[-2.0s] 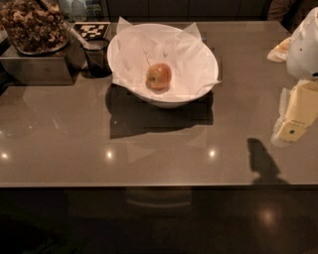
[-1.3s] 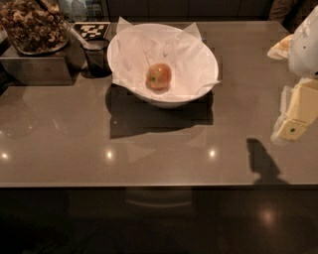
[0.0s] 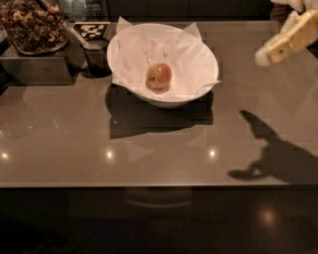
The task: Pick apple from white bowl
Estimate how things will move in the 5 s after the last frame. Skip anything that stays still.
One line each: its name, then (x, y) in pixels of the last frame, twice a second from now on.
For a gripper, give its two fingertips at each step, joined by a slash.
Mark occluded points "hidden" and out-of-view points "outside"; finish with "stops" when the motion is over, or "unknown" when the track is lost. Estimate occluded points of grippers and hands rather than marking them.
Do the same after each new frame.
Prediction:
robot gripper: (259, 59)/(272, 0) (243, 58)/(255, 0) (227, 58)/(238, 0) (199, 54)/(207, 1) (190, 51)/(196, 9) (180, 55)/(186, 20) (170, 65)/(176, 31) (169, 72)/(175, 38) (174, 67)/(180, 36) (170, 68)/(176, 35) (165, 70)/(173, 35)

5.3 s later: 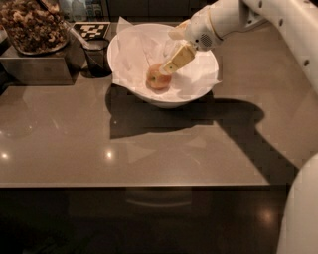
red apple: (159, 76) (159, 76) (159, 76) (159, 76) (159, 76) (159, 76) (159, 76) (160, 75) (160, 75) (168, 66) (179, 45)
robot gripper: (162, 70)/(170, 34) (160, 75)/(167, 41) (157, 80)/(164, 48) (155, 82)/(162, 52) (153, 85)/(160, 59) (152, 86)/(158, 61) (151, 86)/(158, 62) (151, 86)/(159, 62) (151, 86)/(159, 63) (160, 75)/(165, 56) (170, 56)/(174, 36)

